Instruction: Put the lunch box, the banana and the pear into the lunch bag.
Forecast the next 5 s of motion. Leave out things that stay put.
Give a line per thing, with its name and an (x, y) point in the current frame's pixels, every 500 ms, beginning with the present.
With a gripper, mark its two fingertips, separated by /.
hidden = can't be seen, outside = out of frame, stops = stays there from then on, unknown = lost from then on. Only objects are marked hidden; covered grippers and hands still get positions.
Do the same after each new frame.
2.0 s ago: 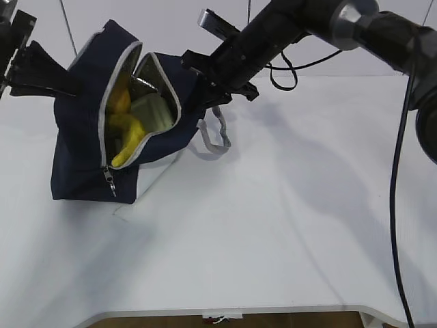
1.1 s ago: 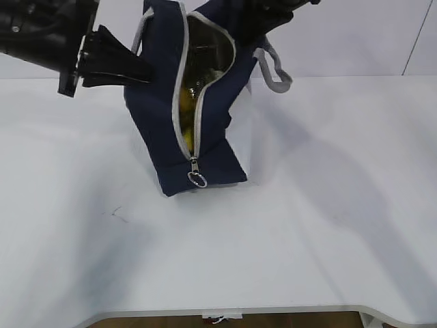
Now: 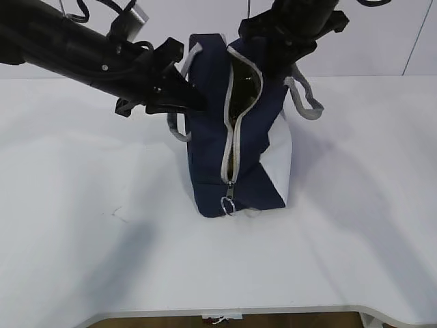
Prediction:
navy and white lunch bag: (237, 125) (245, 125) (252, 124) stops
yellow banana: (232, 159) (246, 156) (257, 153) stops
robot's left gripper: (207, 106)/(207, 105) (209, 113)/(217, 105) (194, 123)/(203, 112) (144, 151)/(157, 145) (62, 138)/(80, 140) (39, 113)/(57, 115) stops
robot's right gripper: (266, 72)/(271, 71) (250, 70)/(276, 68) (254, 34)/(282, 34) outside (301, 1)/(335, 2) (309, 51)/(340, 47) (317, 101)/(347, 91) (272, 132)/(297, 110) (260, 226)/(282, 202) (254, 199)/(279, 181) (237, 223)/(261, 204)

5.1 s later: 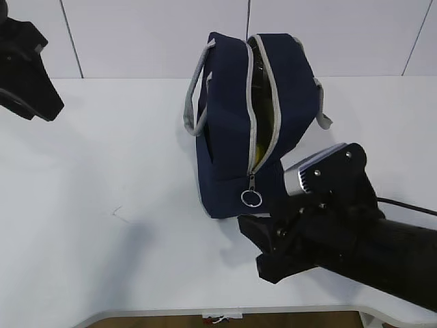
robot's left gripper: (37, 111)/(56, 112) (37, 111)/(56, 112) (37, 111)/(56, 112) (37, 111)/(56, 112) (38, 111)/(56, 112) (39, 111)/(57, 112) (43, 111)/(62, 112) (44, 111)/(62, 112) (44, 111)/(62, 112) (44, 111)/(62, 112) (47, 111)/(66, 111)
robot's right gripper: (242, 224)/(267, 208) (245, 219)/(270, 207) (255, 221)/(280, 212) (243, 206)/(268, 198) (231, 212)/(255, 201) (233, 211)/(255, 202) (237, 210)/(252, 203) (239, 209)/(251, 203) (239, 211)/(251, 206) (242, 211)/(253, 206) (250, 210)/(250, 210)

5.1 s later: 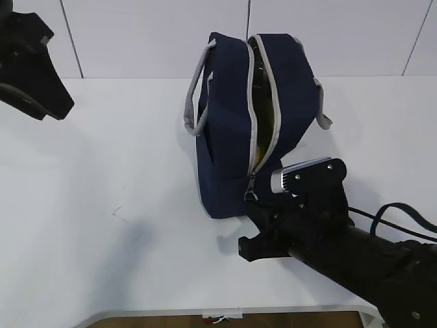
navy and white lunch bag: (253, 124) (252, 124) (244, 120) (233, 117) (230, 116) (225, 119) (225, 121) (225, 122) (219, 131) (212, 144) (194, 157)
robot's left gripper: (48, 111)/(66, 111) (51, 111)/(69, 111) (51, 111)/(69, 111) (40, 110)/(56, 113) (84, 155)/(98, 160) (147, 129)/(161, 135) (158, 127)/(180, 135) (180, 138)/(192, 142) (176, 159)/(178, 161) (159, 176)/(160, 178) (128, 193)/(129, 195)
robot's right gripper: (250, 209)/(251, 208) (259, 183)/(259, 183) (244, 147)/(245, 147) (221, 86)/(222, 86) (217, 63)/(218, 63) (213, 47)/(214, 47) (212, 48)/(213, 48) (211, 50)/(212, 50) (211, 50)/(212, 50) (246, 33)/(247, 33) (244, 36)/(244, 37)

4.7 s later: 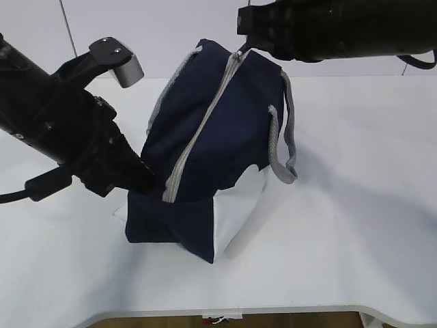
navy and white lunch bag: (210, 149) (182, 162) (168, 167) (164, 168) (154, 172) (149, 175) (143, 175) (137, 172) (132, 162) (125, 160) (125, 161)
robot's left gripper: (152, 184)/(153, 186) (110, 195)/(111, 197) (96, 195)/(97, 198) (97, 194)/(98, 196) (88, 141)/(106, 160) (112, 79)/(137, 90) (134, 99)/(143, 103) (127, 101)/(127, 102) (116, 81)/(116, 81) (106, 75)/(106, 75) (108, 79)/(108, 79)
robot's right gripper: (253, 39)/(254, 39) (234, 36)/(234, 36) (230, 39)/(231, 39) (237, 39)/(238, 39) (226, 42)/(227, 42) (218, 48)/(219, 48) (216, 48)/(216, 48) (217, 42)/(218, 42) (236, 64)/(236, 64) (233, 101)/(234, 101) (233, 103)/(233, 103)

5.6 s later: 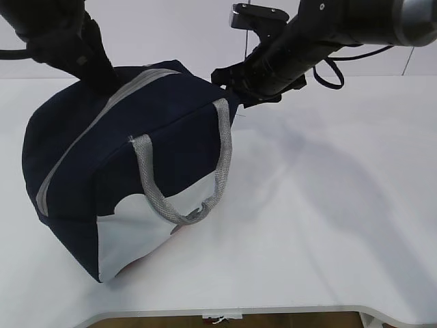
navy and white lunch bag: (124, 163) (125, 164) (117, 167) (115, 167) (112, 168) (110, 168) stops
robot's left gripper: (113, 86)/(113, 86) (113, 87)/(113, 87) (100, 86)/(100, 86) (92, 61)/(108, 69) (66, 14)/(90, 19) outside outside stops
robot's right gripper: (226, 103)/(243, 103) (215, 65)/(239, 63) (232, 42)/(257, 37) (256, 11)/(284, 7) (301, 7)/(332, 1) (411, 58)/outside outside outside outside stops

